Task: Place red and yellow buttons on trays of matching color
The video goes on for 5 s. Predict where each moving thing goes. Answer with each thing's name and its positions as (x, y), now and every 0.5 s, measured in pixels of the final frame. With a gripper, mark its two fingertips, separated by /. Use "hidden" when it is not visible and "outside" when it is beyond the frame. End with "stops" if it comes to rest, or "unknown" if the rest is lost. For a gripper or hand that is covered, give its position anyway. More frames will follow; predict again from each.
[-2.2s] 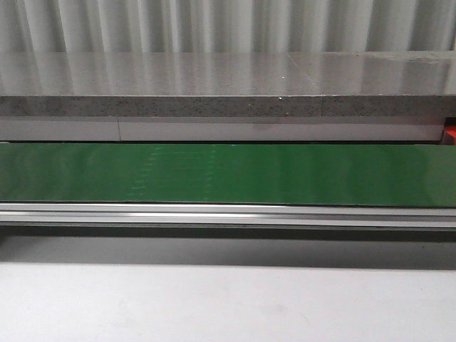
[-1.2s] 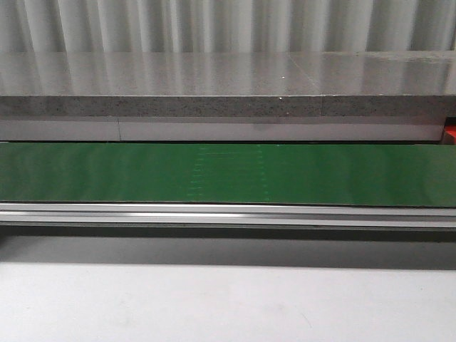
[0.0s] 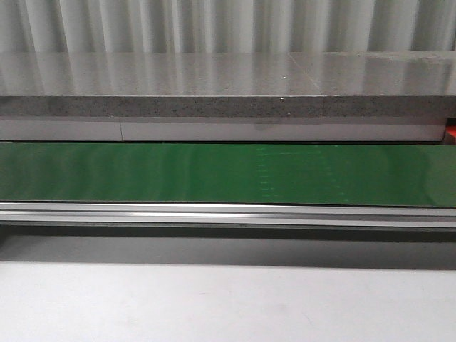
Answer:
red mushroom push button: hidden hidden hidden hidden (1, 164) (7, 143) (31, 143) (60, 143) (89, 143) (118, 143) (145, 144)

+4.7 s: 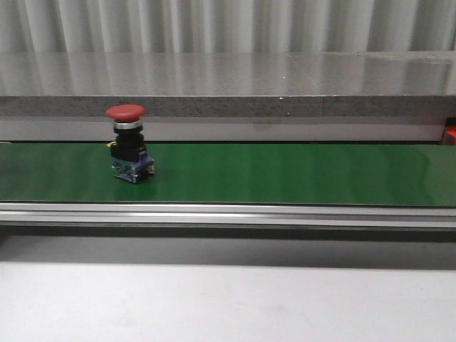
red mushroom push button: (130, 143) (156, 144) (184, 144) (211, 144) (238, 144) (268, 144) (297, 144) (317, 140) (330, 138) hidden hidden
yellow mushroom push button: hidden hidden hidden (23, 137) (42, 137) (70, 137) (97, 137) (123, 137) (150, 138) (176, 138) (203, 138)
robot's left gripper: outside outside/(3, 23) outside outside outside stops
robot's right gripper: outside outside outside outside outside (446, 21)/outside (336, 101)/(378, 96) (310, 152)/(341, 147) (353, 96)/(377, 95) outside outside

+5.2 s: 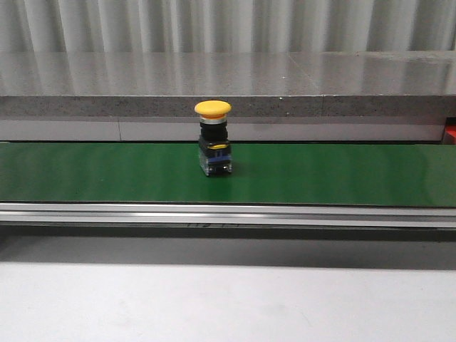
yellow mushroom push button: (214, 138) (241, 138) (268, 138) (296, 138) (325, 138) (354, 138) hidden hidden hidden hidden hidden
robot's right gripper: outside outside outside outside outside outside (403, 79)/outside (395, 148)/(427, 142) (418, 122)/(445, 120) outside outside

